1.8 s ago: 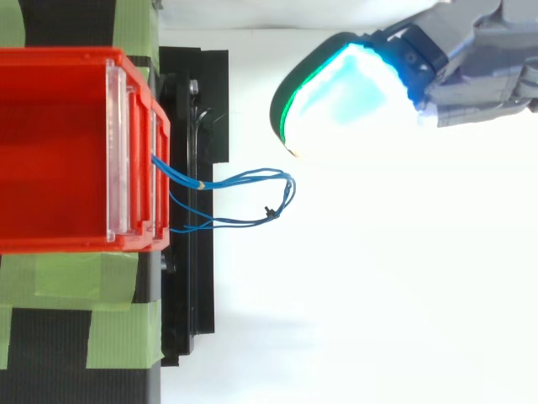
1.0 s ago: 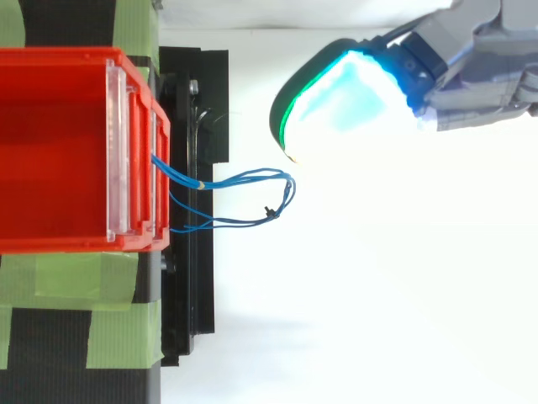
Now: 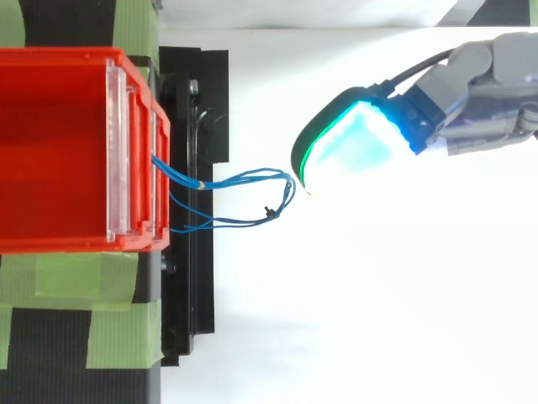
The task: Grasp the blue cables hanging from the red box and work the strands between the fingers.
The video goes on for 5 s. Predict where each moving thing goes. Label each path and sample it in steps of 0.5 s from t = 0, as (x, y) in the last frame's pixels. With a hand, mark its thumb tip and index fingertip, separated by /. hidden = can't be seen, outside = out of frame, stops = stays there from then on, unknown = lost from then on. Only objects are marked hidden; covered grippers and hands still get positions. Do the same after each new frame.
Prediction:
blue cable bundle: (229, 192) (229, 192) (229, 192) (229, 193) (229, 196) (229, 194) (229, 194) (227, 199) (232, 196) (233, 197) (228, 203)
robot hand: (536, 274)/(314, 193) (536, 257)/(341, 204) (489, 222)/(320, 178) (436, 197)/(293, 161) (372, 212)/(248, 176) (307, 227)/(206, 188) (279, 243)/(181, 204) (283, 250)/(175, 216) (327, 233)/(184, 199) (360, 221)/(193, 185) (356, 227)/(193, 189)

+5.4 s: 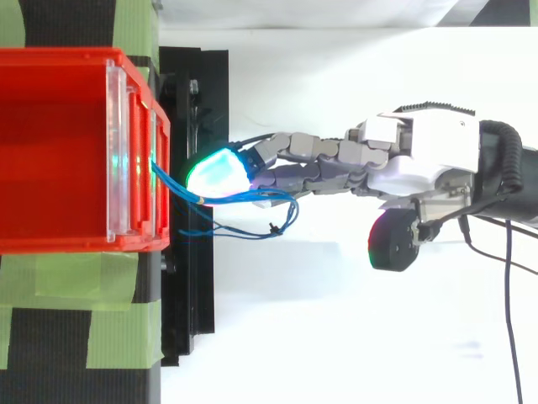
blue cable bundle: (230, 204) (229, 205) (230, 207) (241, 213) (251, 215) (258, 200) (261, 202) (261, 192) (255, 195) (252, 197) (251, 198)
robot hand: (346, 240)/(191, 198) (342, 240)/(193, 200) (338, 241)/(194, 203) (337, 243)/(196, 209) (337, 245)/(198, 214) (341, 248)/(206, 226) (356, 253)/(231, 255) (333, 237)/(234, 238) (302, 239)/(226, 240) (292, 248)/(222, 245) (288, 257)/(219, 250)

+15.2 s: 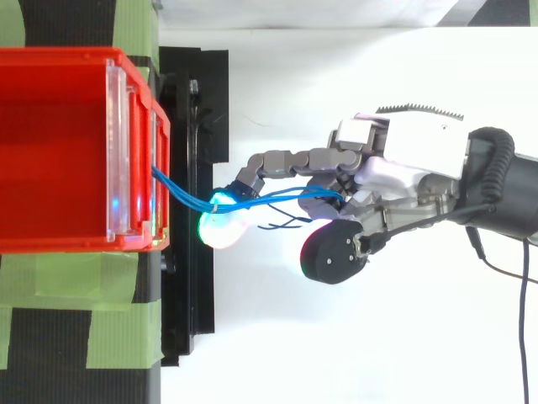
blue cable bundle: (250, 199) (250, 199) (250, 199) (250, 201) (250, 207) (254, 208) (257, 207) (256, 207) (259, 202) (269, 197) (278, 192)
robot hand: (285, 259)/(210, 246) (285, 259)/(210, 246) (285, 259)/(210, 246) (283, 267)/(209, 254) (258, 285)/(200, 269) (259, 283)/(209, 271) (258, 281)/(207, 272) (244, 279)/(192, 273) (238, 264)/(199, 265) (239, 242)/(214, 250) (240, 220)/(229, 236)

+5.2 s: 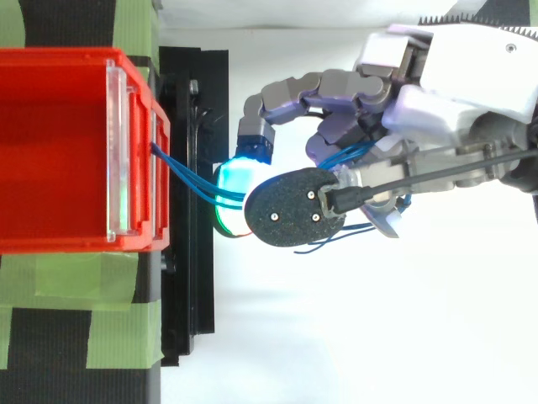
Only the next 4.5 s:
blue cable bundle: (282, 189) (281, 187) (278, 181) (278, 179) (284, 183) (285, 176) (285, 154) (285, 150) stops
robot hand: (240, 211)/(235, 231) (239, 214)/(238, 229) (236, 209)/(226, 222) (234, 207)/(216, 220) (242, 211)/(240, 230) (248, 195)/(254, 223) (248, 161)/(259, 191) (253, 159)/(260, 180) (242, 163)/(255, 175) (239, 140)/(242, 167)

